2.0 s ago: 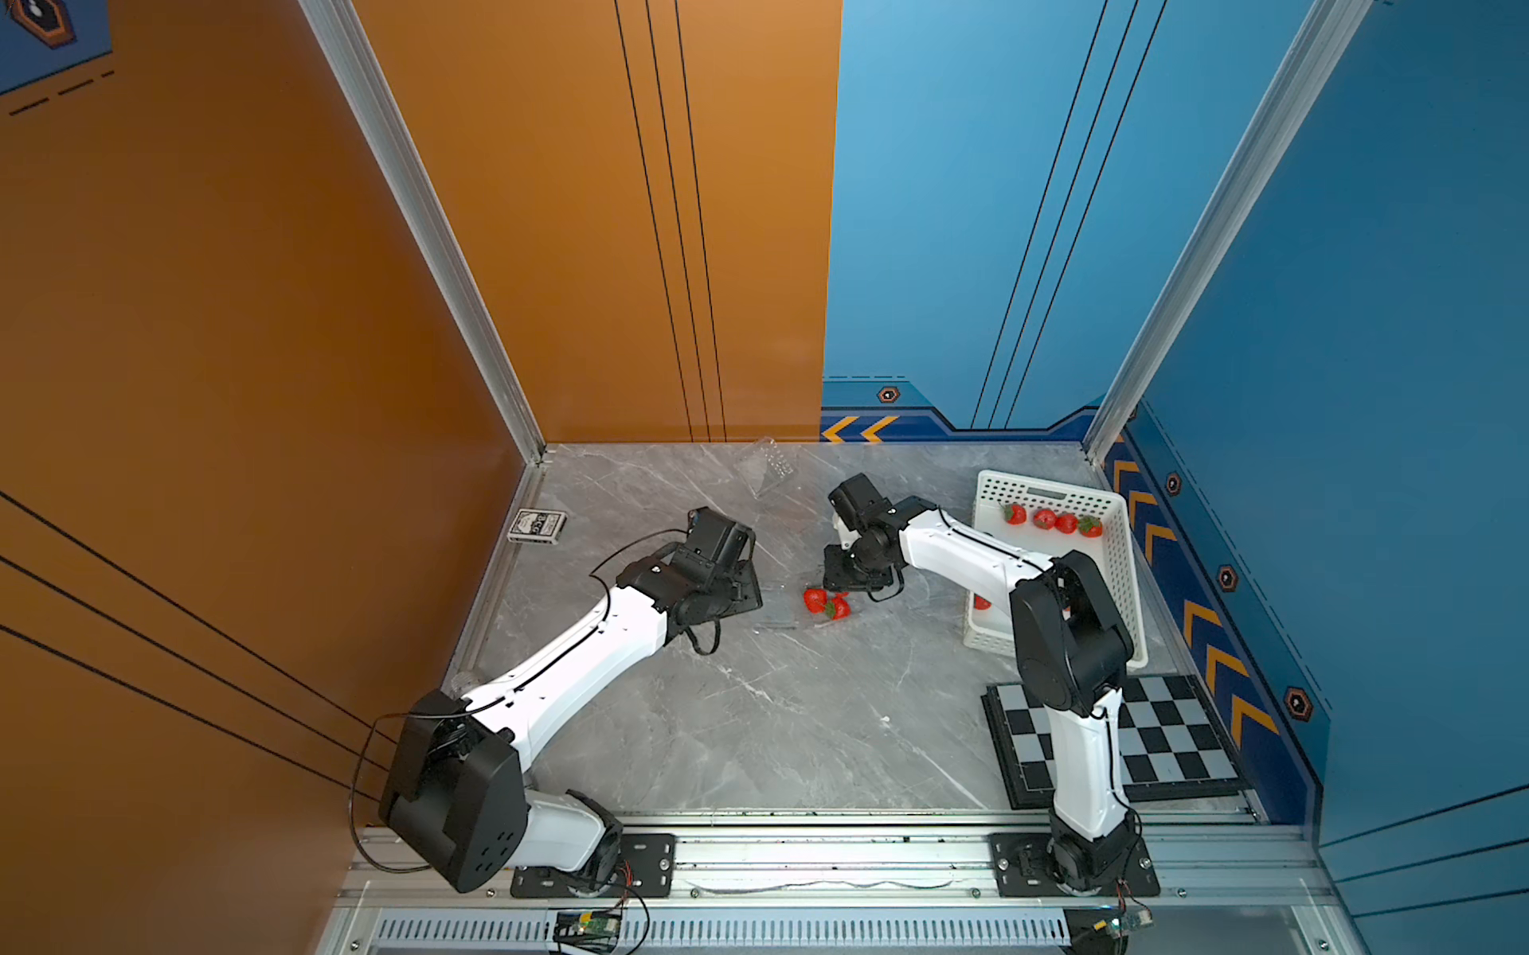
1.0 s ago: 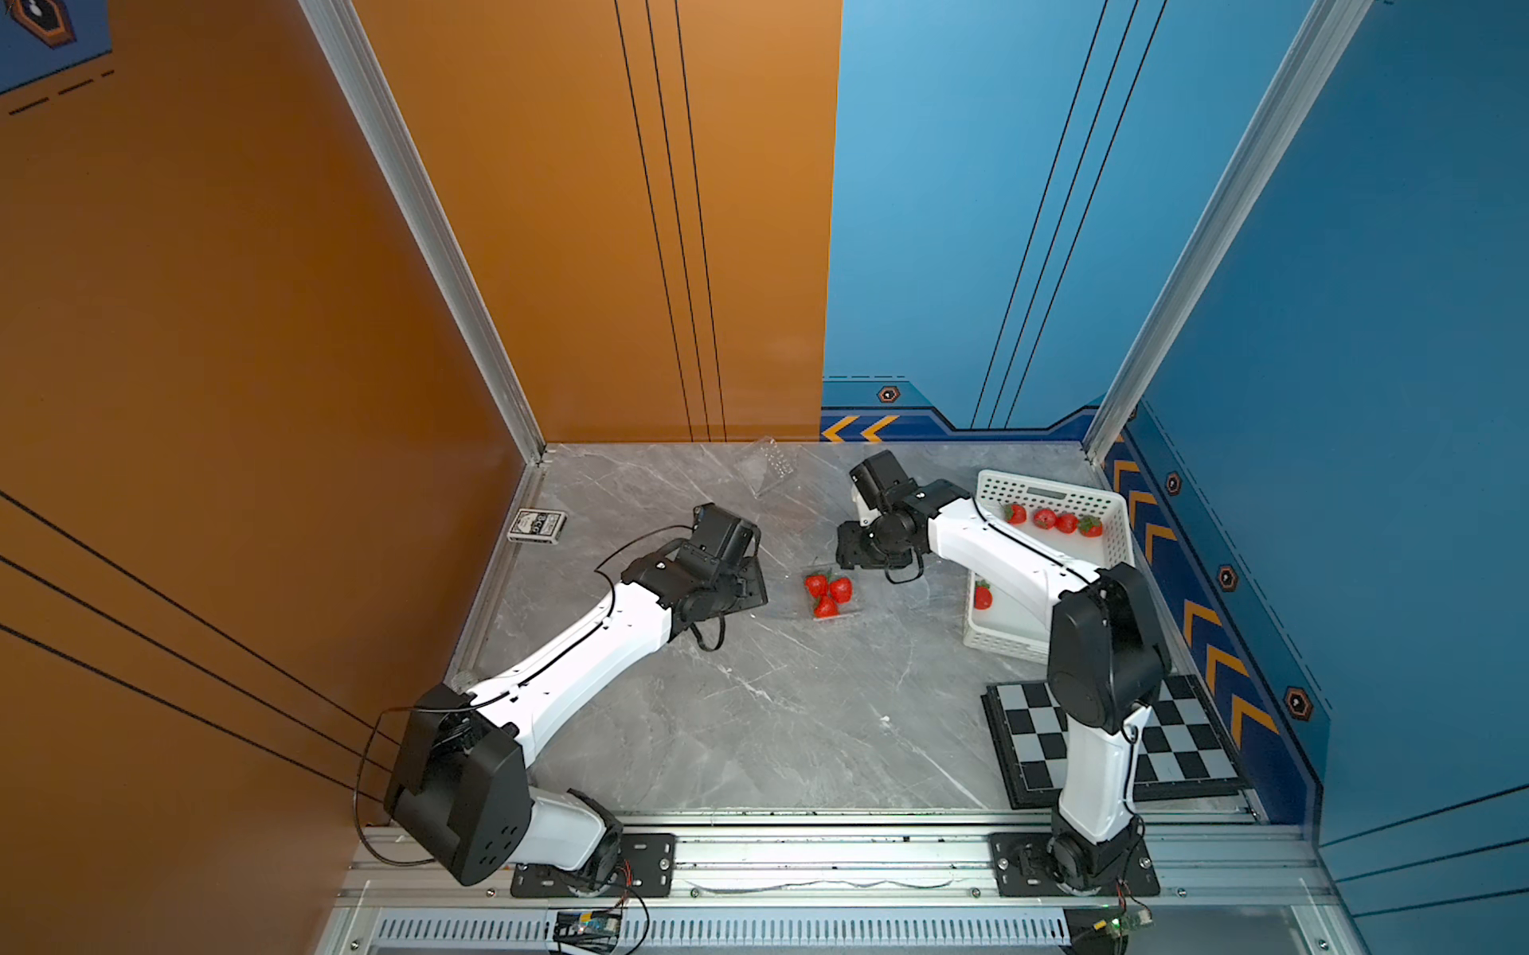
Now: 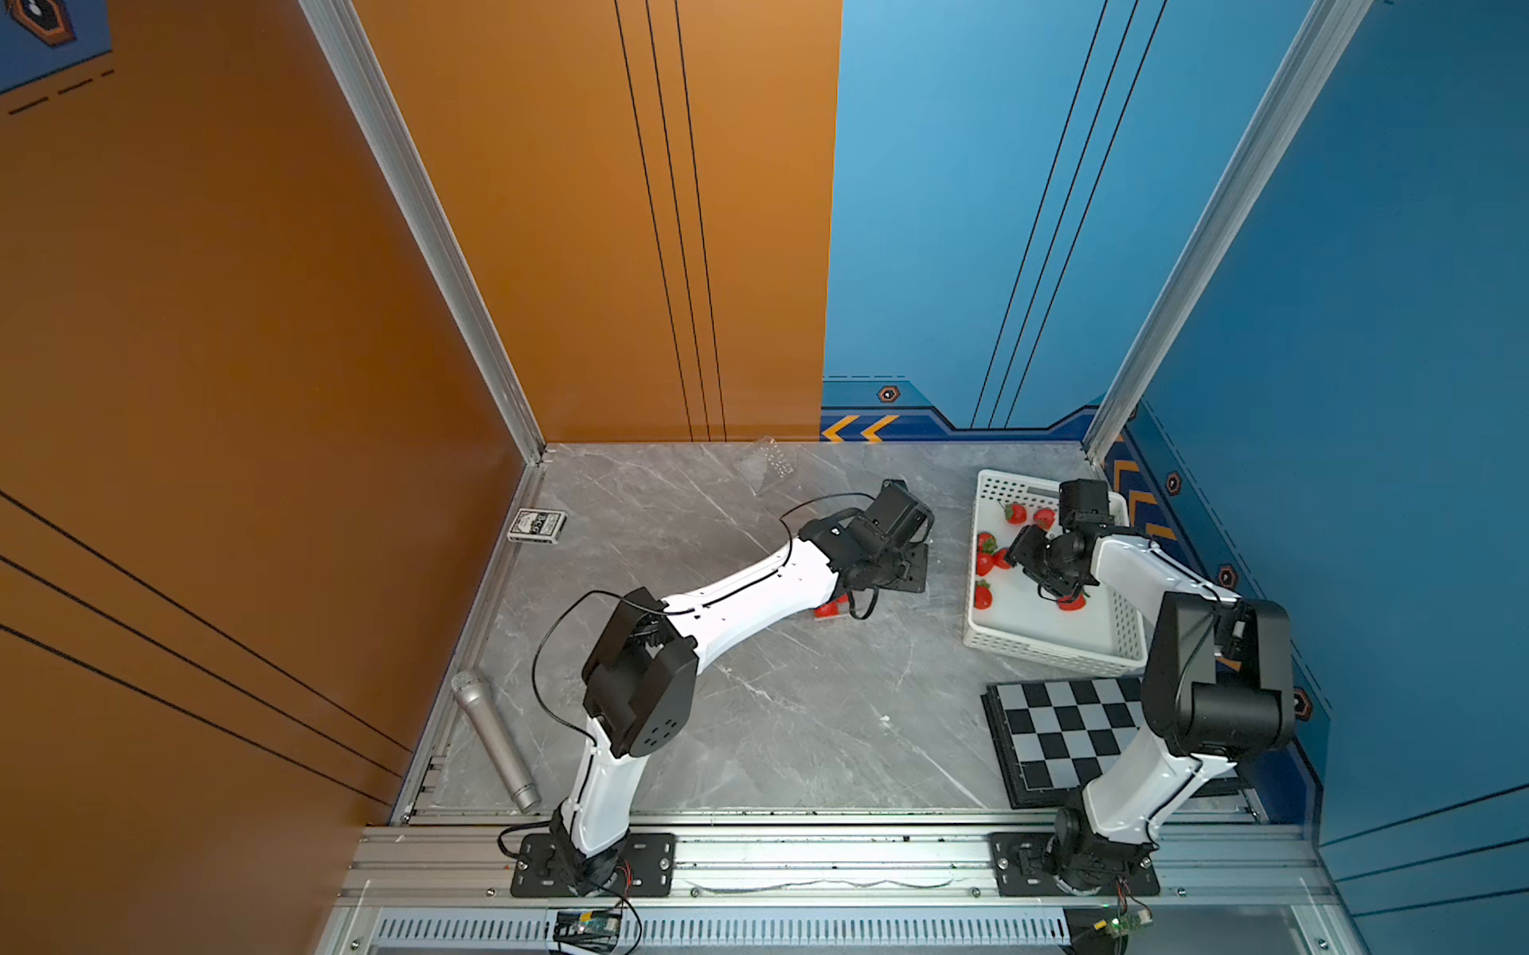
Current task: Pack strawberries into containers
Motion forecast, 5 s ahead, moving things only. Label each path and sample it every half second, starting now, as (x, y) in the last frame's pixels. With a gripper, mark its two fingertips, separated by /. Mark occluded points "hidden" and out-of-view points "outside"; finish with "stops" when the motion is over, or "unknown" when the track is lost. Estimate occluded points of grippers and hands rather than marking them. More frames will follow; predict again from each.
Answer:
red strawberry: (1001, 561) (1001, 561) (999, 559) (999, 558) (999, 557) (999, 556) (1012, 556) (986, 563) (923, 575) (860, 587) (849, 594)
robot's left gripper: (890, 565)/(925, 569) (912, 569)/(946, 574) (912, 569)/(945, 573) (909, 571)/(942, 575) (906, 572)/(938, 577) (890, 575)/(923, 579) (870, 568)/(902, 571) (835, 562)/(867, 562) (746, 578)/(779, 571) (699, 606)/(732, 595) (703, 610)/(735, 599)
robot's right gripper: (1007, 554)/(1035, 575) (997, 550)/(1020, 570) (993, 539)/(1014, 559) (995, 543)/(1014, 563) (996, 546)/(1013, 563) (995, 545)/(1009, 559) (1008, 554)/(1021, 569) (1018, 530)/(1033, 545) (897, 534)/(915, 541) (851, 577)/(871, 582) (841, 584)/(861, 589)

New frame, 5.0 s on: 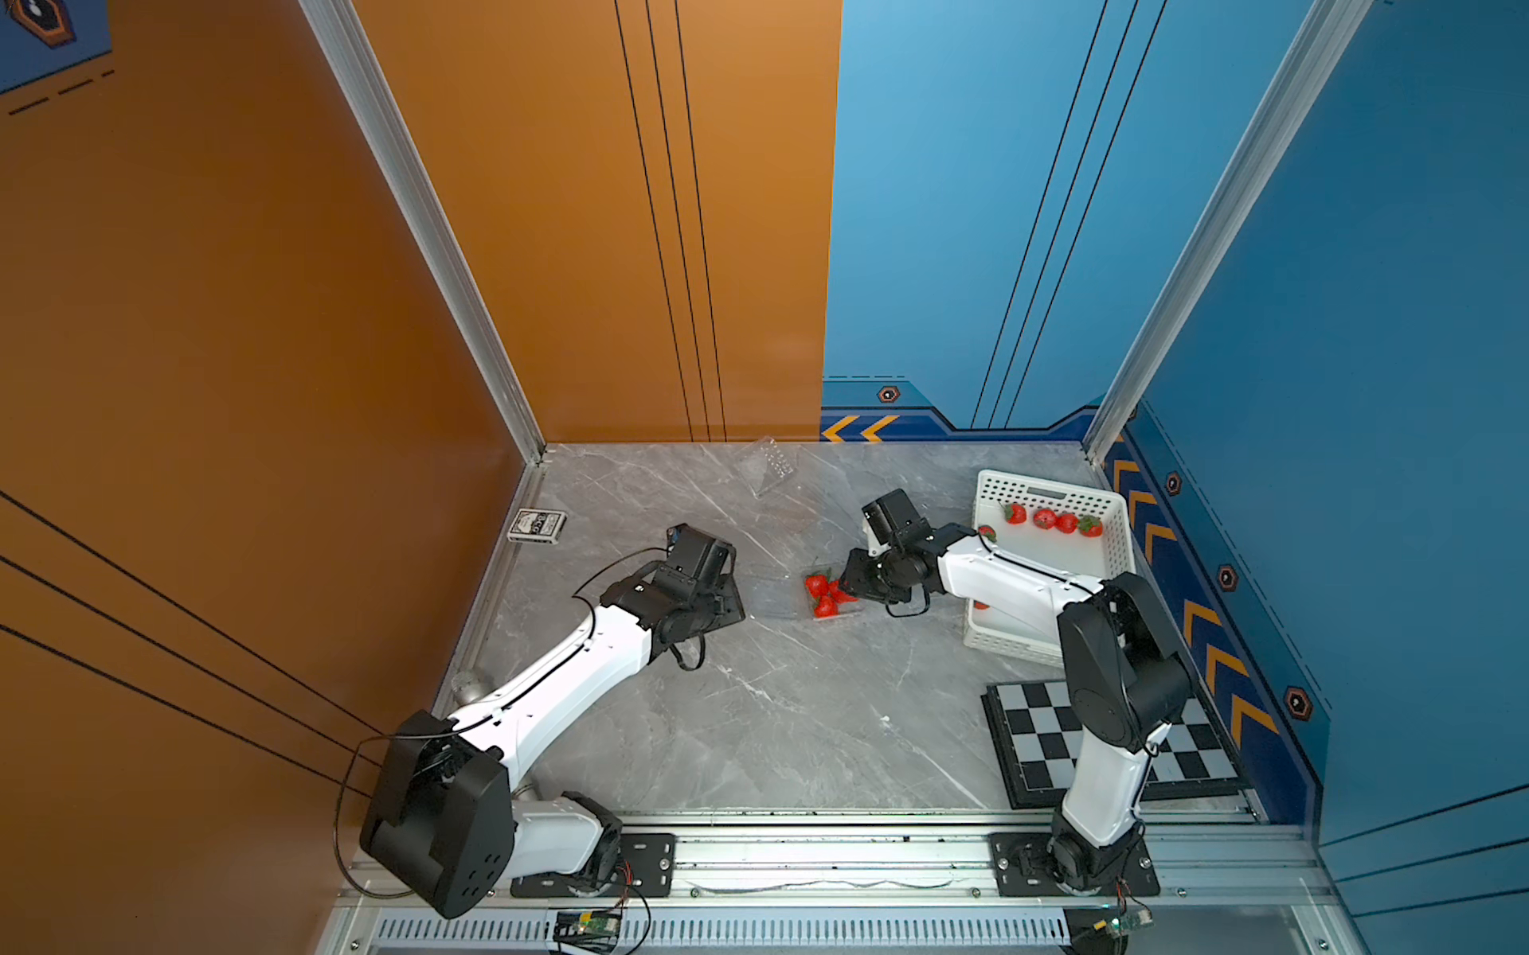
robot's left gripper: (703, 610)/(735, 599) (705, 614)/(737, 603) (706, 615)/(738, 604) (706, 616)/(739, 606) (707, 614)/(739, 603) (692, 619)/(722, 607) (707, 613)/(735, 603) (733, 588)/(759, 578) (773, 587)/(799, 579) (796, 574)/(821, 568) (804, 578)/(830, 573)
robot's right gripper: (841, 585)/(860, 589) (837, 590)/(857, 594) (836, 590)/(858, 595) (833, 590)/(859, 595) (850, 556)/(876, 564) (863, 563)/(890, 575) (855, 571)/(881, 585) (845, 562)/(870, 577) (857, 553)/(879, 574) (860, 538)/(879, 562) (853, 549)/(869, 569)

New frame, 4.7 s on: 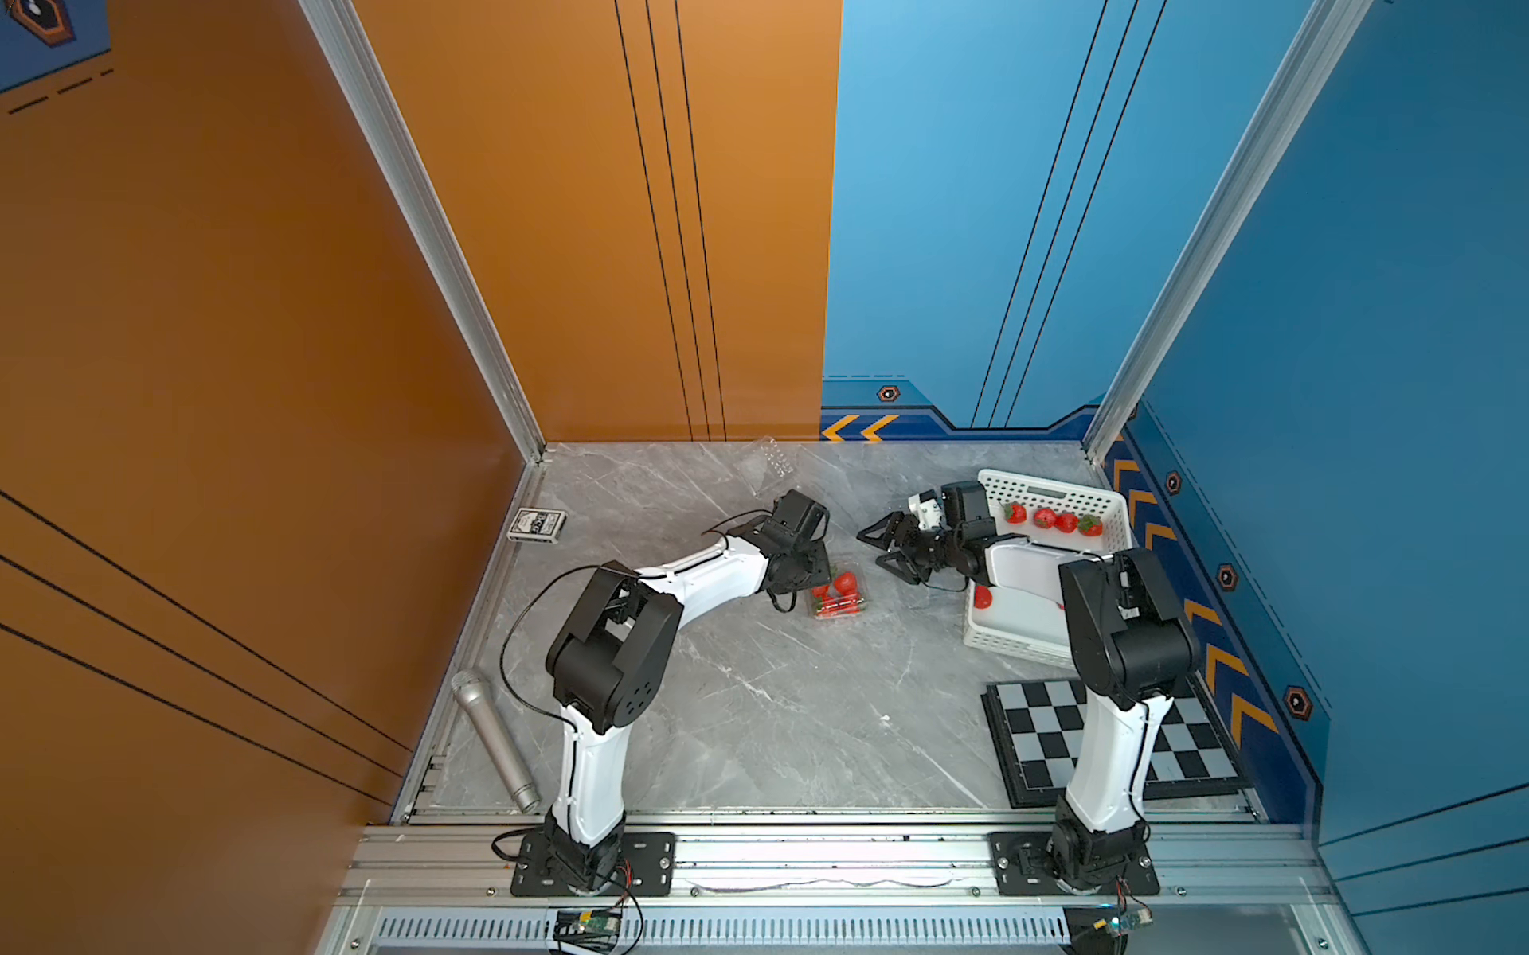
robot's right gripper: (859, 536)/(876, 560) (845, 557)/(861, 577) (846, 559)/(858, 574) (846, 561)/(854, 571) (848, 562)/(856, 574) (852, 566)/(861, 579) (854, 573)/(862, 583) (856, 573)/(868, 589) (862, 575)/(878, 593) (856, 585)/(872, 603) (845, 596)/(864, 615)

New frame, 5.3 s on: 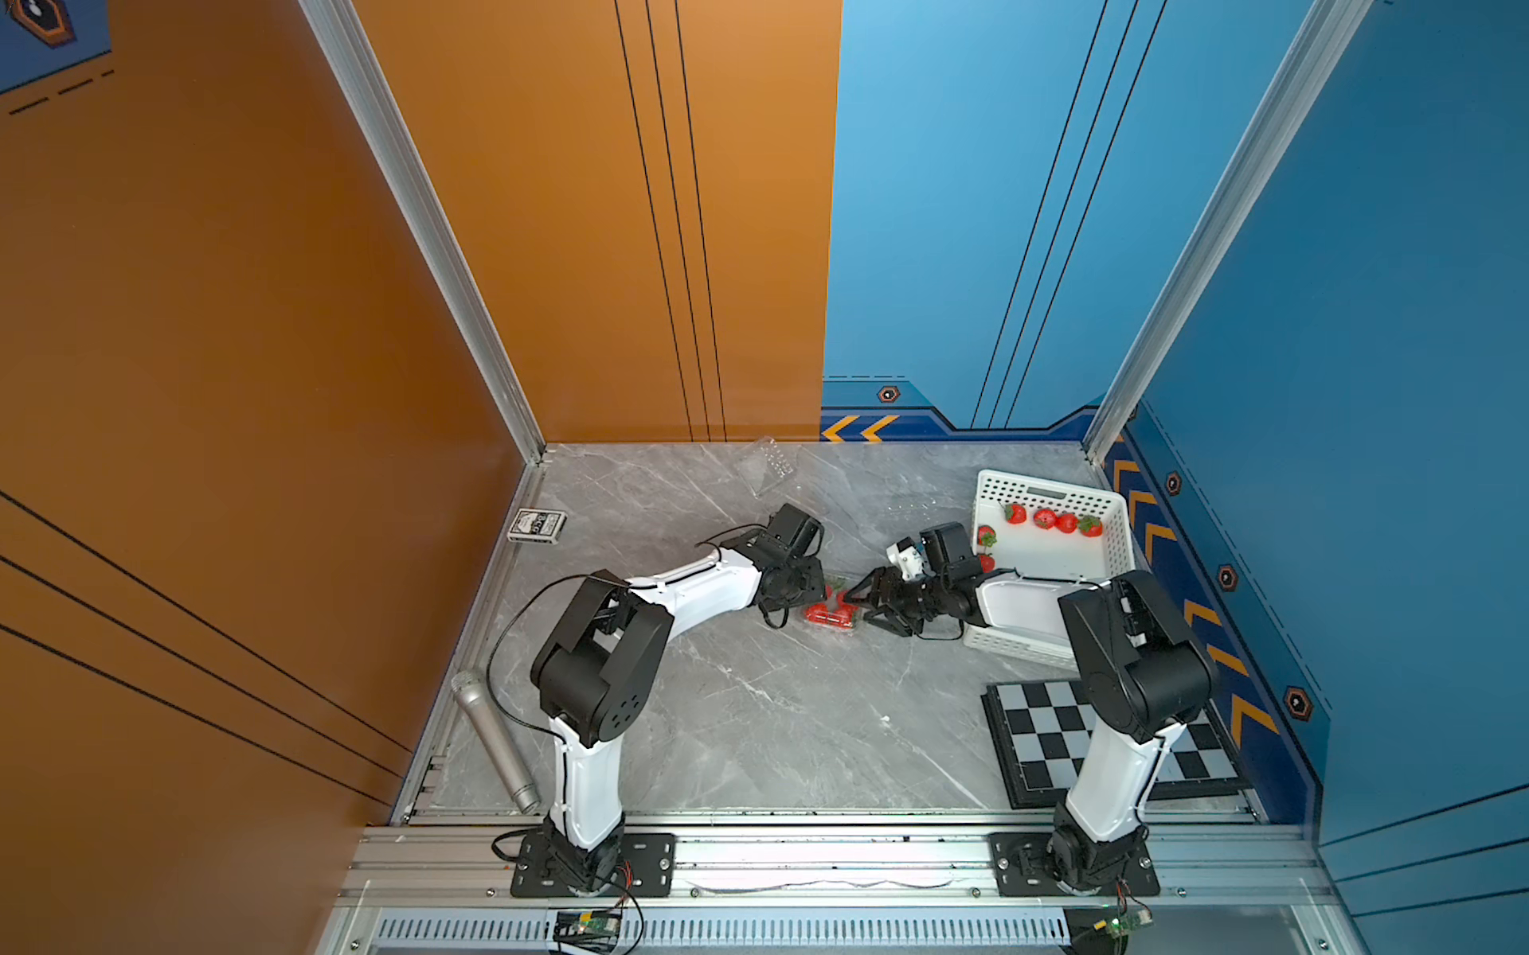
robot's right gripper: (845, 599)/(864, 617) (846, 597)/(861, 613) (848, 584)/(858, 597) (847, 578)/(856, 592) (848, 576)/(851, 582) (844, 568)/(853, 583) (842, 564)/(853, 582) (845, 578)/(857, 596) (856, 585)/(868, 603) (852, 561)/(864, 580) (847, 556)/(861, 573)

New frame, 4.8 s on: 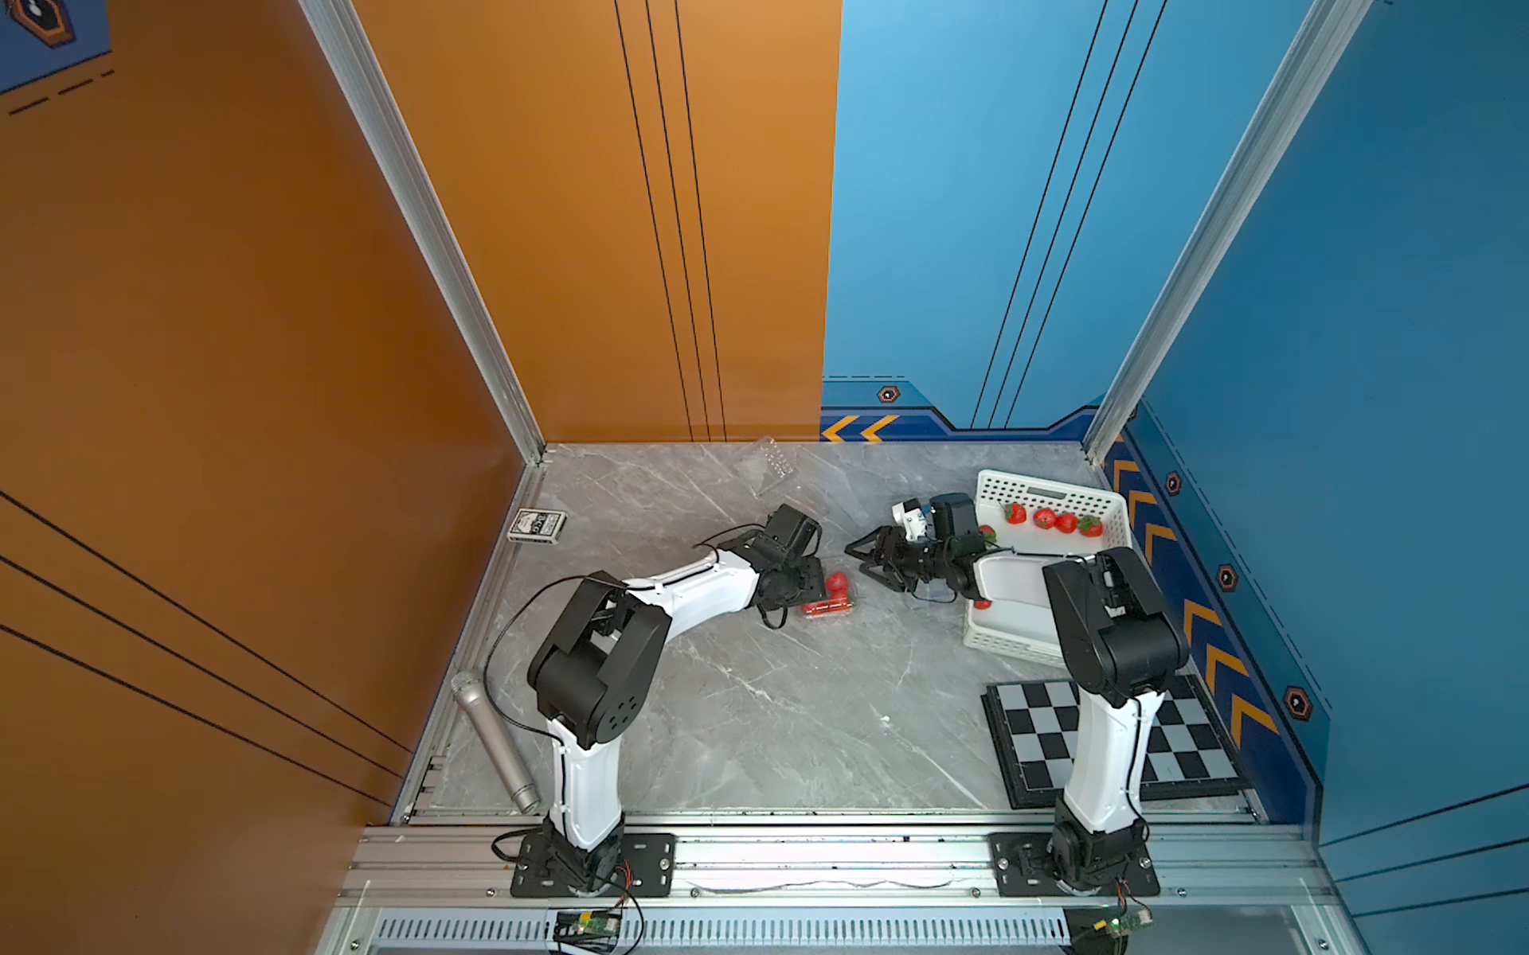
red strawberry: (836, 583) (836, 583) (836, 583) (836, 584) (836, 586) (834, 590) (836, 597) (836, 602) (836, 609) (836, 616) (834, 621)
red strawberry: (839, 602) (839, 602) (839, 602) (837, 605) (836, 608) (834, 611) (831, 616) (829, 623) (824, 628) stops
robot's right gripper: (847, 549)/(860, 567) (843, 562)/(857, 579) (839, 557)/(847, 569) (840, 558)/(844, 564) (842, 561)/(844, 564) (843, 564)/(848, 573) (846, 571)/(849, 578) (849, 574)/(852, 583) (848, 584)/(851, 590) (848, 594)/(852, 604) (847, 603)/(854, 617)

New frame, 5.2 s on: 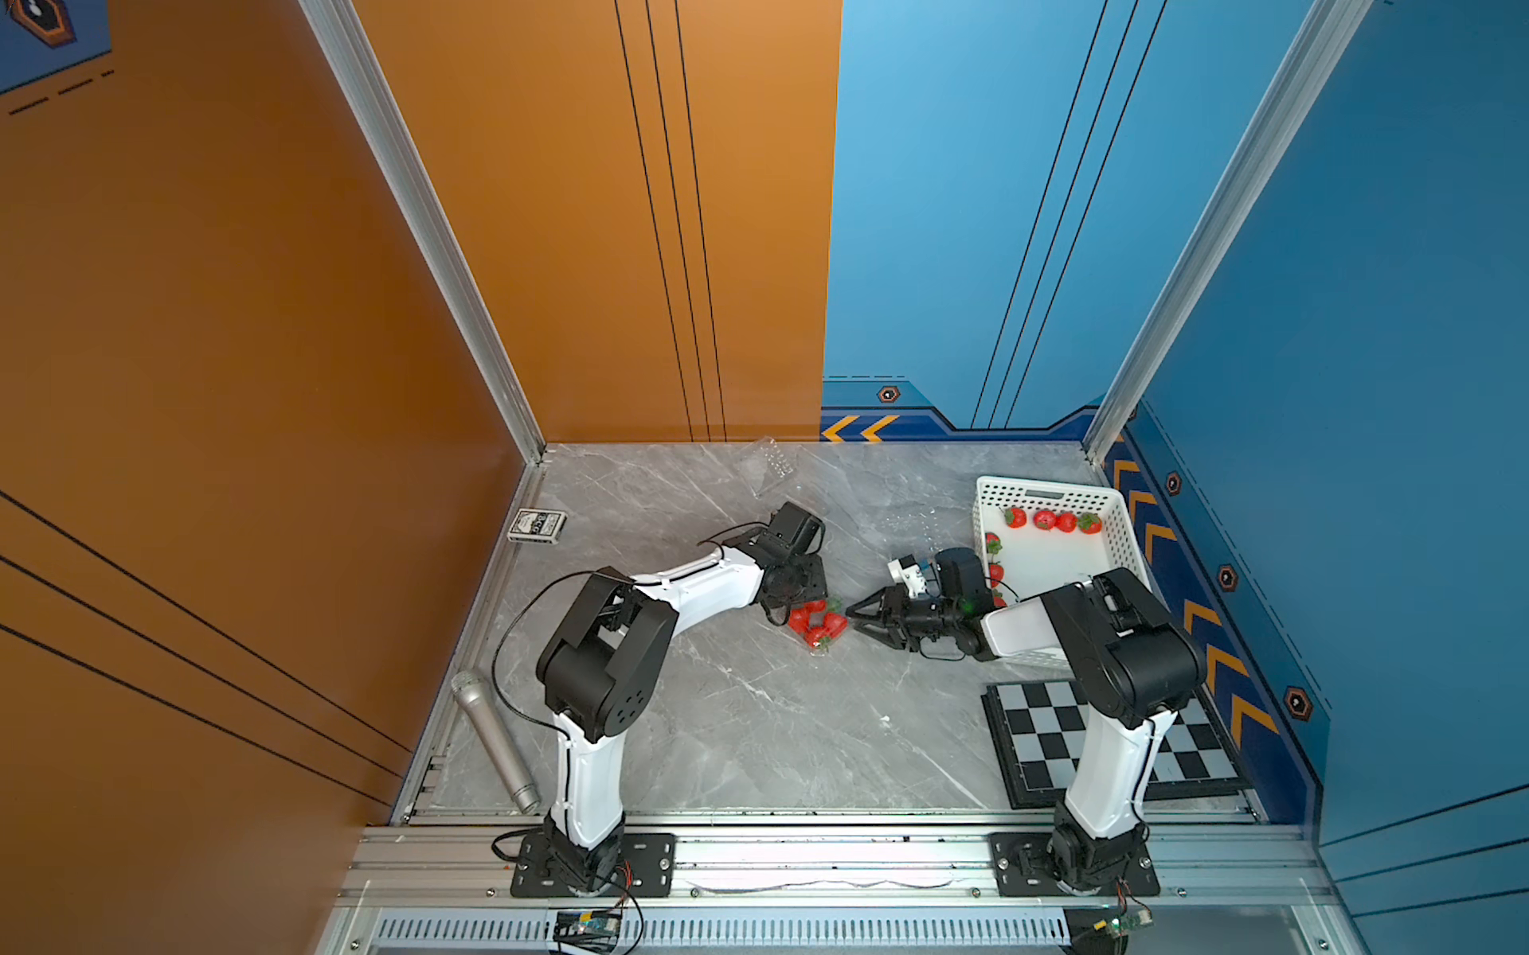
clear plastic clamshell container: (817, 621) (815, 623) (811, 625) (805, 639) (803, 648) (799, 649) (798, 649) (796, 649) (784, 635) stops
red strawberry: (815, 606) (815, 609) (811, 611) (802, 622) (797, 631) (795, 633) (793, 633) (791, 633) (772, 628) stops
red strawberry: (798, 623) (798, 623) (794, 627) (786, 642) (784, 652) (783, 654) (781, 655) (779, 657) stops
red strawberry: (834, 623) (831, 626) (828, 627) (824, 641) (822, 648) (818, 648) (817, 647) (815, 645) (796, 628) stops
red strawberry: (815, 635) (812, 637) (809, 641) (805, 656) (807, 664) (805, 667) (803, 668) (803, 668) (796, 649) stops
robot's left gripper: (796, 591)/(823, 585) (797, 592)/(823, 586) (795, 590)/(822, 584) (793, 603)/(810, 599) (789, 609)/(806, 606) (790, 609)/(806, 606) (788, 609)/(807, 606) (760, 603)/(789, 596) (730, 634)/(761, 626) stops
robot's right gripper: (847, 613)/(855, 626) (845, 617)/(851, 627) (843, 615)/(849, 623) (832, 620)/(842, 634) (838, 642)/(857, 659) (819, 649)/(836, 667) (819, 655)/(828, 665) (818, 654)/(826, 662) (807, 628)/(812, 634) (805, 631)/(819, 647) (808, 636)/(824, 654)

